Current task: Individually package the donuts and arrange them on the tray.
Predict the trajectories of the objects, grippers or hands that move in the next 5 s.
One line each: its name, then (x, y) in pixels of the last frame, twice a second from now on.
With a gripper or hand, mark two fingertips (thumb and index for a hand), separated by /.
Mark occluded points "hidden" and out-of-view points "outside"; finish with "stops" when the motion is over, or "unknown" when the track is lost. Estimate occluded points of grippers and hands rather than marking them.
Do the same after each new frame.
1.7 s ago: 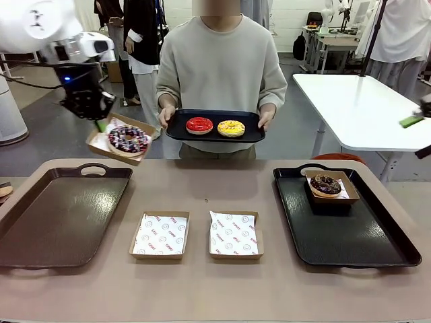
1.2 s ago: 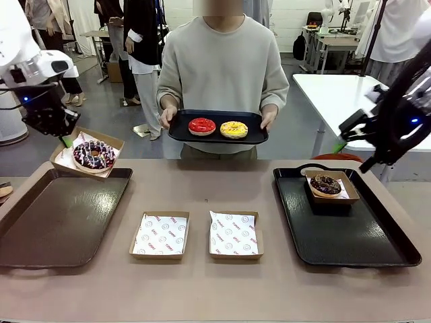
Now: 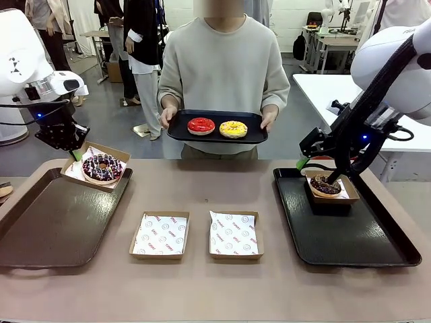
chocolate donut with white drizzle: (102, 169) (107, 167) (109, 164) (98, 165) (91, 175) (88, 183) (88, 186) (88, 189) (89, 191) stops
paper-lined cardboard box: (96, 167) (101, 165) (103, 162) (92, 164) (85, 174) (82, 181) (82, 185) (82, 187) (84, 189) (86, 193) (87, 190)
robot's left gripper: (78, 159)/(78, 159) (78, 159)/(77, 159) (87, 153)/(87, 154) (73, 158)/(73, 158) (65, 167)/(65, 167) (65, 175)/(65, 175) (64, 180)/(63, 180) (64, 181)/(64, 181) (65, 183)/(65, 183) (69, 186)/(69, 186) (72, 179)/(71, 179)
robot's right gripper: (329, 182)/(299, 168) (329, 182)/(299, 168) (321, 186)/(289, 176) (295, 198)/(262, 196) (280, 206)/(247, 206) (279, 216)/(246, 217) (279, 222)/(246, 223) (280, 223)/(247, 224) (280, 225)/(247, 225) (275, 232)/(243, 231) (273, 237)/(241, 236)

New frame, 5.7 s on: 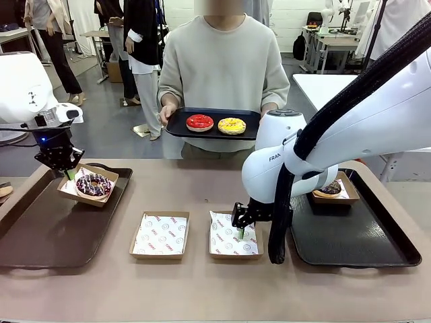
paper-lined cardboard box: (236, 235) (236, 235) (236, 235) (236, 235) (237, 236) (237, 236) (243, 217) (242, 187) (240, 157) (239, 155) (238, 153)
hand on the left: (167, 117)/(167, 125) (167, 117)/(167, 125) (167, 117)/(167, 125) (167, 117)/(167, 125) (167, 116)/(167, 125) (167, 116)/(167, 125) (166, 116)/(166, 125) (166, 116)/(166, 125) (166, 116)/(166, 125) (185, 102)/(180, 115) (207, 96)/(202, 111)
robot's left gripper: (71, 178)/(71, 178) (72, 179)/(71, 179) (75, 178)/(70, 178) (83, 177)/(69, 178) (87, 176)/(64, 177) (89, 173)/(61, 175) (84, 158)/(60, 169) (31, 151)/(21, 174) outside outside/(3, 180) outside/(2, 181)
robot's right gripper: (273, 238)/(241, 237) (271, 235)/(239, 234) (255, 238)/(254, 238) (258, 237)/(256, 237) (257, 237)/(256, 237) (257, 237)/(256, 237) (266, 216)/(265, 216) (278, 169)/(277, 169) (265, 157)/(264, 156) (263, 153)/(262, 153) (263, 153)/(262, 153)

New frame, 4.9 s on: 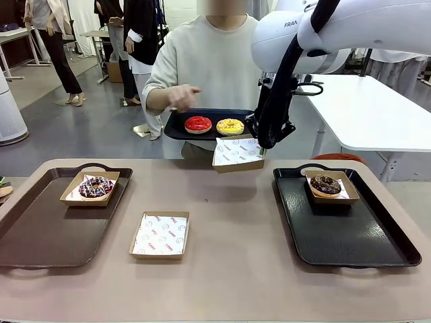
paper-lined cardboard box: (238, 153) (238, 153) (238, 153) (238, 153) (238, 154) (238, 154) (247, 156) (269, 162) (298, 175) (324, 196) (330, 209)
yellow sprinkled donut: (230, 127) (229, 127) (228, 126) (226, 125) (239, 151) (240, 152) (248, 155) (266, 161) (292, 174) (317, 195) (324, 208)
red glazed donut: (198, 124) (197, 124) (196, 126) (197, 127) (197, 129) (194, 128) (190, 128) (187, 127) (188, 126) (192, 125) (193, 125)
small black serving tray: (214, 124) (213, 125) (213, 126) (214, 126) (215, 128) (212, 128) (207, 128) (204, 128) (204, 127) (209, 127) (210, 127)
hand on the left: (201, 90)/(191, 106) (232, 121)/(244, 129) (230, 120)/(243, 127) (228, 119)/(242, 122) (234, 134)/(247, 139) (200, 123)/(205, 127) (164, 124)/(158, 129) (160, 124)/(154, 128) (161, 123)/(155, 127) (165, 121)/(160, 126) (167, 120)/(162, 125)
hand on the right: (258, 125)/(264, 129) (257, 126)/(263, 130) (257, 126)/(263, 130) (257, 126)/(263, 130) (258, 127)/(264, 131) (256, 127)/(262, 131) (252, 126)/(258, 131) (248, 126)/(255, 131) (248, 126)/(256, 131) (253, 127)/(260, 131) (255, 127)/(262, 132)
robot's left gripper: outside/(2, 181) outside/(2, 181) outside/(2, 181) outside/(2, 181) outside/(2, 181) outside/(2, 181) outside/(2, 181) (16, 150)/(13, 178) (65, 148)/(46, 168) (116, 172)/(88, 183) (136, 192)/(106, 197)
robot's right gripper: (263, 153)/(262, 153) (263, 153)/(262, 153) (263, 153)/(262, 153) (263, 153)/(262, 153) (263, 153)/(262, 153) (263, 153)/(262, 153) (263, 153)/(262, 153) (270, 156)/(270, 156) (325, 174)/(324, 174) (346, 197)/(346, 197) (351, 211)/(350, 211)

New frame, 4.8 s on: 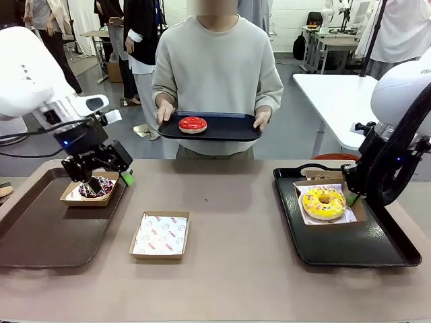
paper-lined cardboard box: (330, 203) (331, 217) (331, 217) (331, 217) (331, 217) (331, 218) (331, 221) (333, 222) (332, 223) (331, 225) (329, 228)
yellow sprinkled donut: (324, 203) (324, 216) (326, 216) (326, 216) (326, 216) (325, 217) (325, 220) (327, 221) (326, 223) (324, 225) (323, 228)
robot's left gripper: (129, 185)/(100, 192) (143, 203)/(112, 205) (146, 210)/(115, 210) (153, 214)/(121, 216) (153, 214)/(121, 216) (153, 214)/(121, 216) (152, 225)/(119, 224) (154, 230)/(120, 228) (156, 232)/(122, 230) stops
robot's right gripper: (351, 205)/(350, 204) (351, 217)/(351, 217) (353, 216)/(353, 216) (353, 216)/(353, 216) (353, 216)/(353, 216) (353, 216)/(352, 216) (353, 220)/(352, 220) (355, 220)/(354, 220) (353, 221)/(353, 221) (351, 224)/(350, 224) (349, 227)/(348, 227)

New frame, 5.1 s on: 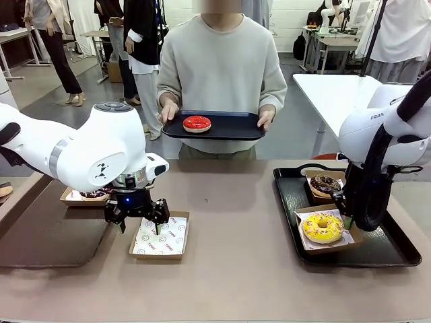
paper-lined cardboard box: (160, 236) (160, 236) (160, 235) (162, 234) (167, 214) (176, 176) (185, 154) (189, 150) stops
red glazed donut: (197, 124) (197, 124) (197, 124) (197, 124) (197, 124) (196, 123) (195, 121) (195, 122) (198, 117) (200, 117) (196, 146)
hand on the left: (170, 119)/(165, 124) (171, 119)/(166, 124) (171, 119)/(166, 124) (171, 119)/(166, 124) (171, 119)/(165, 124) (170, 115)/(166, 122) (176, 105)/(170, 112) (191, 111)/(195, 116) (199, 113)/(211, 118) (202, 111)/(215, 117) (204, 136)/(216, 144)
robot's left gripper: (157, 232)/(124, 231) (145, 236)/(137, 235) (145, 235)/(136, 235) (141, 234)/(140, 234) (143, 217)/(143, 217) (151, 170)/(150, 170) (163, 150)/(162, 150) (167, 145)/(167, 145) stops
robot's right gripper: (348, 227)/(348, 227) (362, 227)/(335, 224) (362, 227)/(334, 223) (366, 224)/(331, 220) (370, 212)/(339, 200) (429, 206)/(414, 178) outside outside stops

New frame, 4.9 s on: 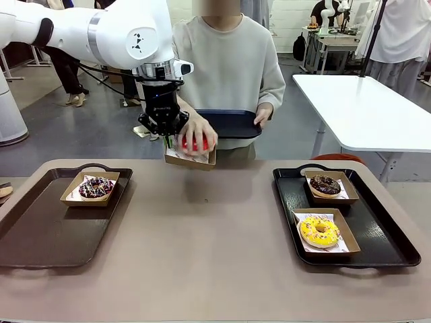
paper-lined cardboard box: (191, 149) (191, 152) (191, 152) (183, 152) (164, 153) (119, 168) (71, 190) (62, 196) (62, 196) (50, 201) (36, 208)
red glazed donut: (196, 144) (195, 153) (195, 152) (188, 153) (171, 154) (128, 169) (81, 193) (72, 199) (72, 199) (60, 204) (45, 209)
small black serving tray: (211, 124) (212, 125) (208, 126) (204, 128) (205, 127) (222, 125) (256, 117) (290, 108) (307, 103) (324, 104) (342, 106)
hand on the left: (203, 137)/(216, 145) (205, 133)/(216, 140) (181, 109)/(176, 115) (163, 121)/(158, 127) (160, 121)/(155, 127) (175, 122)/(172, 128) (214, 119)/(214, 126) (261, 115)/(263, 120) (297, 112)/(300, 117) (326, 114)/(325, 119) (353, 118)/(347, 122)
hand on the right: (255, 124)/(261, 129) (255, 124)/(261, 129) (251, 127)/(258, 131) (247, 129)/(255, 133) (248, 128)/(256, 132) (262, 122)/(268, 125) (289, 109)/(287, 110) (308, 97)/(302, 97) (313, 92)/(305, 92) (320, 93)/(312, 93) (329, 95)/(320, 95)
robot's left gripper: (169, 145)/(169, 145) (169, 145)/(169, 145) (169, 145)/(169, 145) (169, 145)/(169, 145) (160, 144)/(160, 144) (95, 157)/(95, 157) (48, 186)/(47, 186) (41, 192)/(40, 192) (41, 191)/(40, 191) (36, 194)/(35, 194) (12, 203)/(12, 203)

